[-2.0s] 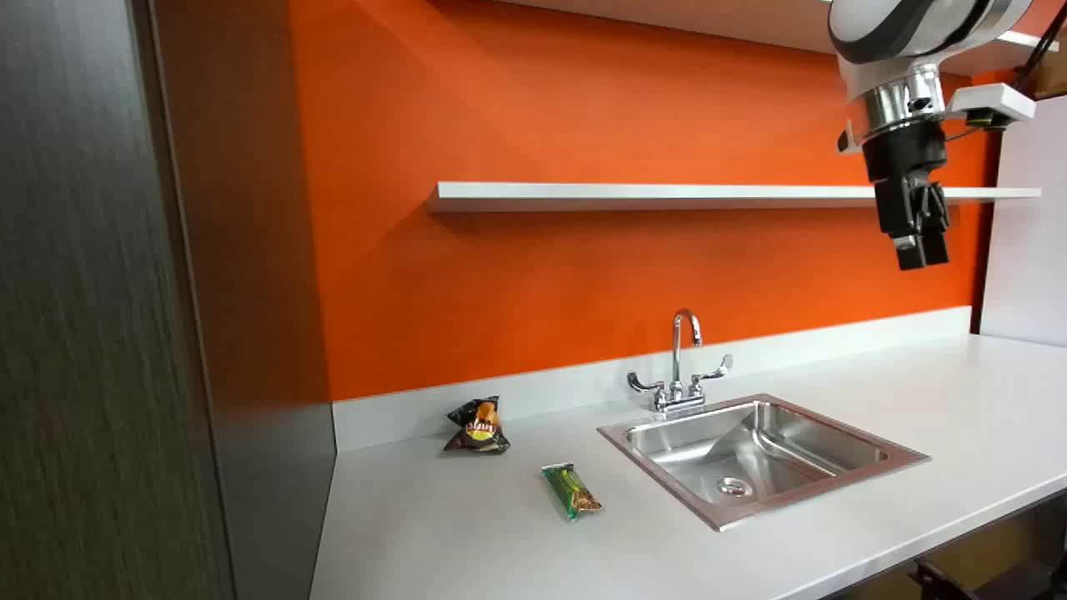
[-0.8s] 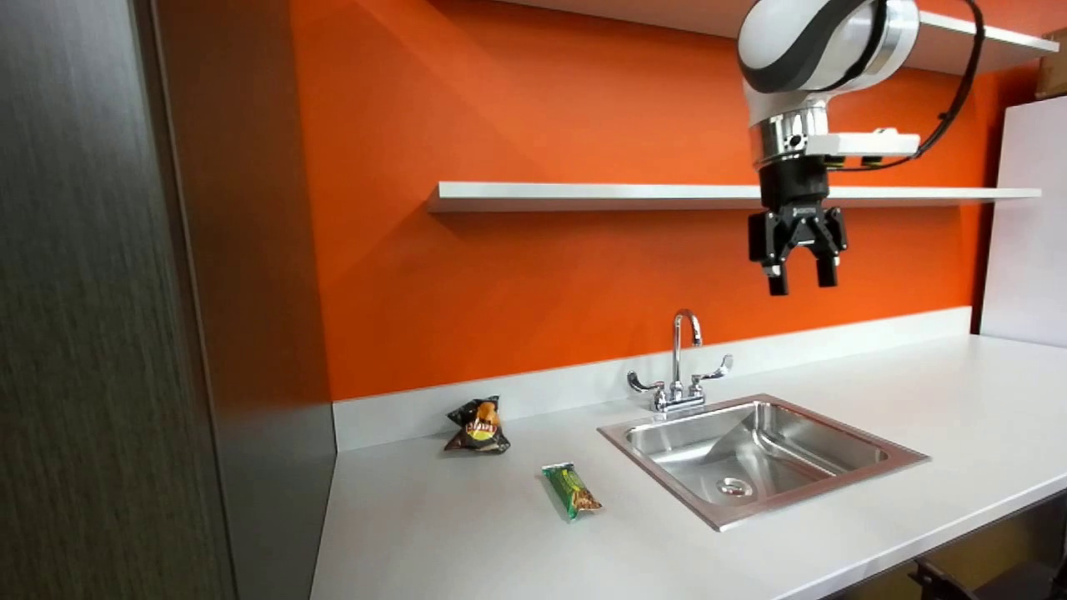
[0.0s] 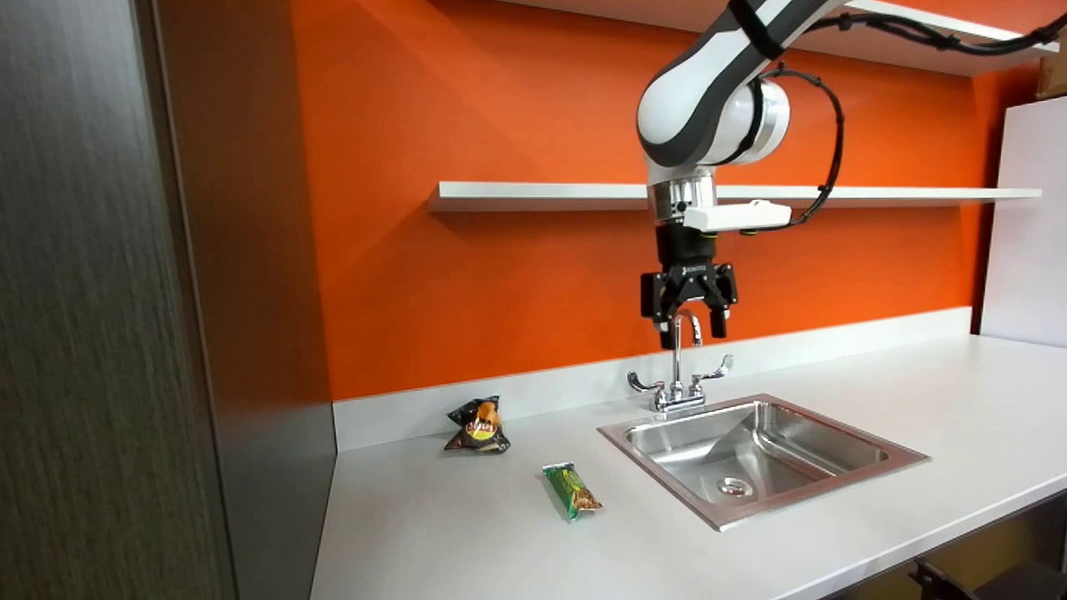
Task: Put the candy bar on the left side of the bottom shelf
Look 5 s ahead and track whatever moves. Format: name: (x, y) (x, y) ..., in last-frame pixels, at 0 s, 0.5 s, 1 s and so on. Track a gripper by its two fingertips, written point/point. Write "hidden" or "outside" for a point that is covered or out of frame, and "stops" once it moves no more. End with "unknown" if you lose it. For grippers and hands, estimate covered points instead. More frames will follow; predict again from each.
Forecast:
gripper: (715, 337)/(672, 349) (679, 368)/(635, 380) (676, 367)/(632, 378) (676, 370)/(632, 382) (642, 391)/(597, 402) (601, 418)/(554, 428) (589, 445)/(542, 456) (591, 468)/(544, 480) (594, 475)/(546, 488) (593, 478)/(545, 490) (587, 487)/(553, 495)

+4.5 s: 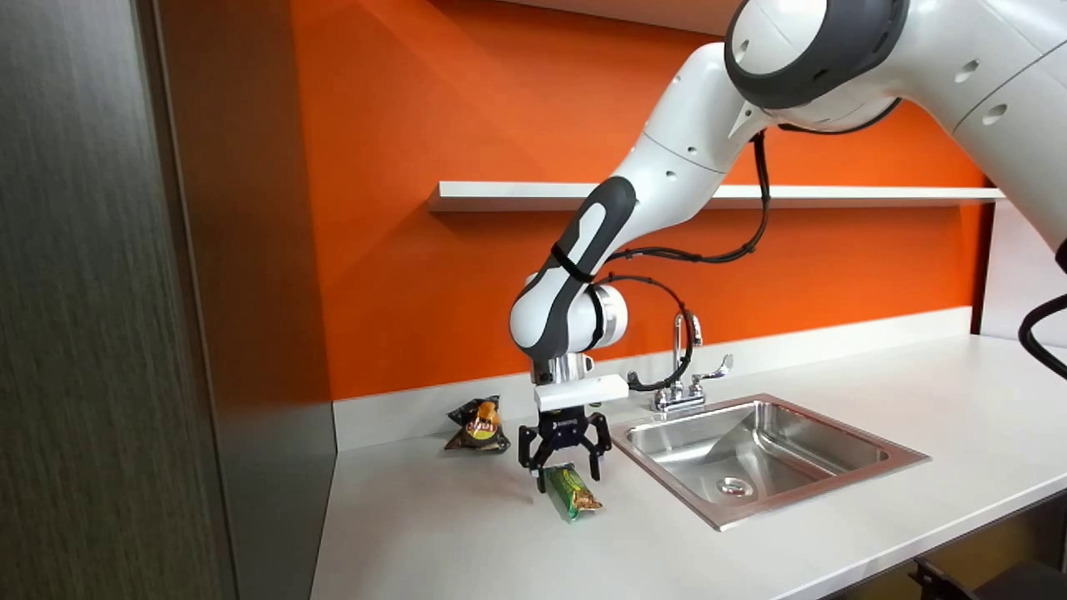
green-wrapped candy bar: (570, 490) (569, 482) (568, 474) (568, 464) (581, 424) (585, 344) (577, 246) (567, 205) (558, 164) (551, 158) (546, 164)
gripper: (593, 478)/(545, 490) (588, 486)/(552, 495) (581, 489)/(559, 495) (577, 465)/(555, 469) (592, 429)/(569, 433) (592, 346)/(568, 349) (584, 242)/(559, 243) (581, 175)/(556, 175) (569, 154)/(546, 155) (555, 159)/(534, 160) (548, 160)/(527, 161)

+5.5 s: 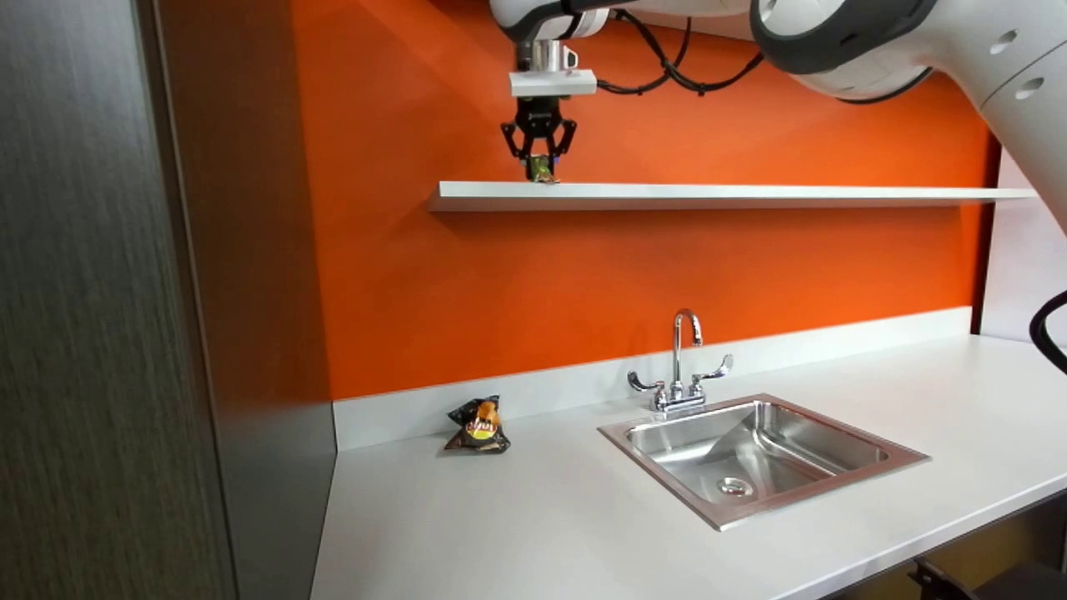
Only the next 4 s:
gripper: (550, 176)/(531, 178) (561, 182)/(525, 186) (558, 159)/(514, 164) (563, 148)/(518, 153) (582, 129)/(535, 135) (607, 131)/(557, 137) (627, 180)/(573, 185) (651, 267)/(597, 275) (690, 341)/(636, 352)

